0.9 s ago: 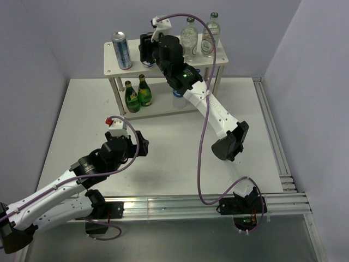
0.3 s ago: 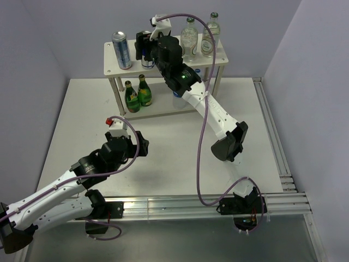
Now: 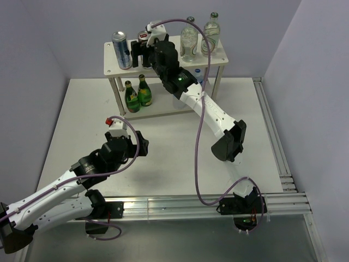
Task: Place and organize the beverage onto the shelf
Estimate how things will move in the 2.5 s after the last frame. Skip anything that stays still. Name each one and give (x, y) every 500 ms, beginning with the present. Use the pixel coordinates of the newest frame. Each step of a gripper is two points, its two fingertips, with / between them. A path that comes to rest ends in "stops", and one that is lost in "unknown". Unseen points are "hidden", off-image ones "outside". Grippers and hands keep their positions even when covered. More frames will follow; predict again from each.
robot's left gripper: (129, 141)/(148, 141) (129, 141)/(148, 141) (126, 135)/(146, 135) (97, 102)/(119, 100) (93, 103)/(115, 102) (94, 104)/(117, 102)
robot's right gripper: (131, 53)/(151, 48) (133, 63)/(153, 57) (152, 94)/(174, 86) (239, 95)/(260, 93) (230, 104)/(253, 101) (226, 108)/(248, 102)

